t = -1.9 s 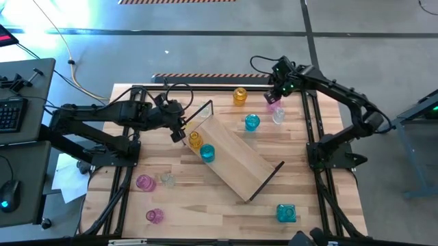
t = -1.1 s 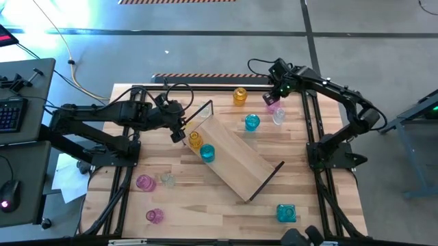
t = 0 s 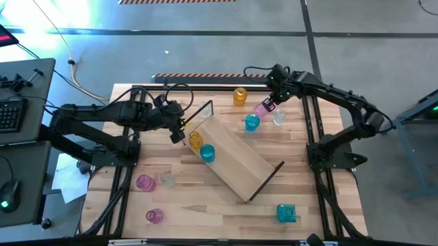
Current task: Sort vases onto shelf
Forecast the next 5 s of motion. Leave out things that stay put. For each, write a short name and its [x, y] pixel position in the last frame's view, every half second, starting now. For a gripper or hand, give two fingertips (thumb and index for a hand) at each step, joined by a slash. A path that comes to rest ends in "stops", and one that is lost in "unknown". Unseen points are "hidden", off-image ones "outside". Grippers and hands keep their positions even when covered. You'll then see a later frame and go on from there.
pink tapered glass vase: [263, 109] [266, 107] [271, 105] [269, 109] [255, 121] [245, 132] [241, 143] [240, 155] [234, 160] [230, 161] [230, 161]
robot's right gripper: [273, 98]/[273, 98] [276, 98]/[276, 98] [287, 97]/[287, 97] [287, 101]/[287, 101] [269, 114]/[269, 114] [254, 121]/[254, 121] [251, 134]/[251, 134] [248, 145]/[248, 145] [238, 149]/[238, 149] [232, 151]/[232, 151] [231, 157]/[231, 157]

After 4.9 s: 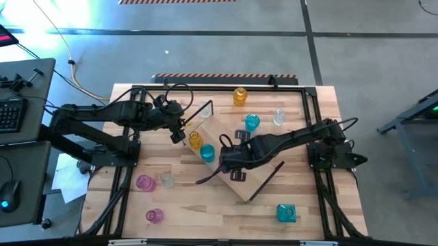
robot's left gripper: [182, 114]/[185, 119] [182, 114]/[185, 119] [182, 114]/[185, 119] [182, 114]/[185, 119] [182, 114]/[185, 119] [182, 114]/[185, 119] [182, 114]/[185, 119] [182, 115]/[185, 119] [183, 119]/[185, 123] [172, 121]/[174, 126] [164, 124]/[167, 129]
robot's right gripper: [232, 155]/[232, 155] [233, 155]/[233, 155] [234, 159]/[234, 159] [238, 153]/[238, 153] [240, 153]/[240, 153] [236, 155]/[236, 152] [233, 156]/[233, 152] [232, 149]/[232, 145] [242, 135]/[242, 135] [254, 116]/[254, 116] [296, 99]/[296, 99]

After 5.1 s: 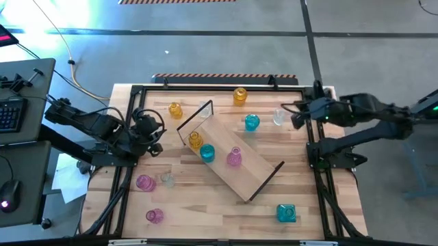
pink tapered glass vase: [234, 157] [234, 157] [234, 157] [234, 157] [234, 157] [234, 157] [234, 158] [232, 159] [229, 162] [226, 163] [225, 164]
robot's right gripper: [291, 104]/[291, 104] [258, 126]/[258, 126] [245, 138]/[245, 138] [242, 145]/[242, 145] [242, 148]/[242, 148] [240, 151]/[240, 151] [238, 152]/[238, 152] [237, 154]/[237, 154] [234, 159]/[234, 159] [232, 160]/[232, 160] [231, 162]/[231, 162]

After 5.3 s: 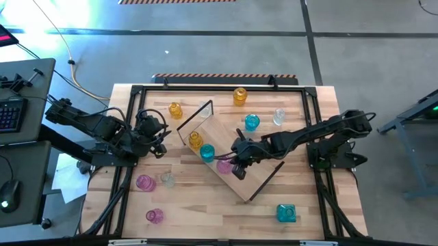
robot's left gripper: [169, 126]/[171, 131] [169, 126]/[171, 131] [169, 126]/[171, 131] [169, 126]/[171, 131] [169, 126]/[171, 131] [169, 125]/[172, 129] [173, 101]/[176, 105] [177, 78]/[180, 82] [186, 74]/[189, 77] [192, 76]/[195, 77] [204, 76]/[207, 79]
robot's right gripper: [230, 162]/[230, 162] [230, 164]/[230, 164] [230, 161]/[230, 161] [228, 163]/[228, 163] [230, 163]/[230, 163] [240, 135]/[240, 135] [239, 119]/[239, 119] [243, 105]/[243, 105] [246, 99]/[246, 99] [239, 107]/[239, 107] [237, 107]/[237, 107]

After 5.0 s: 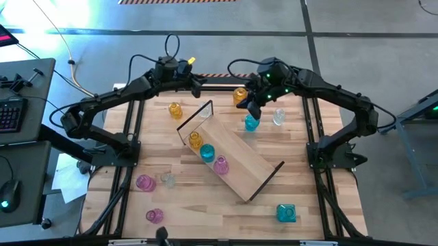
human hand: outside outside outside outside outside [140, 240]/[135, 234] [150, 236]/[143, 228] [163, 236]/[151, 226] [168, 235]/[156, 222] [170, 233]/[159, 218] [170, 232]/[160, 219]
robot's left gripper: [204, 76]/[207, 79] [198, 70]/[201, 73] [186, 74]/[189, 76] [194, 88]/[194, 90] [190, 89]/[192, 91] [192, 97]/[192, 101] [196, 99]/[195, 102] [200, 99]/[199, 102] [203, 101]/[201, 103] stops
robot's right gripper: [237, 107]/[237, 107] [230, 94]/[230, 94] [227, 87]/[227, 87] [226, 86]/[226, 86] [227, 90]/[227, 90] [227, 91]/[227, 91] [227, 91]/[227, 91] [227, 92]/[227, 92] [228, 95]/[228, 95] stops

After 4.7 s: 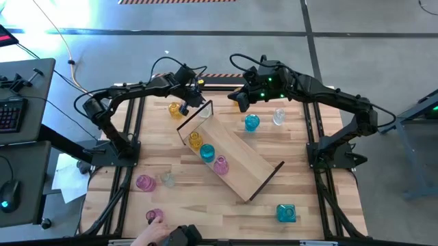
clear glass vase: [205, 110] [205, 110] [205, 110] [204, 110] [203, 110] [202, 110] [200, 110] [199, 110] [196, 110] [194, 109] [187, 109]
human hand: [170, 232]/[160, 217] [169, 232]/[159, 220] [168, 232]/[158, 222] [167, 232]/[157, 223] [166, 232]/[156, 223] [165, 233]/[154, 224] [164, 234]/[151, 226] [160, 236]/[147, 228] [154, 237]/[143, 230] [148, 238]/[138, 233] [142, 241]/[133, 236]
robot's left gripper: [205, 100]/[204, 102] [206, 102]/[205, 104] [207, 103]/[206, 106] [205, 102]/[204, 104] [203, 102]/[202, 104] [201, 104]/[200, 107] [199, 106]/[199, 107] [198, 106]/[198, 106] [196, 105]/[196, 105] [191, 105]/[191, 105] [185, 107]/[185, 108]

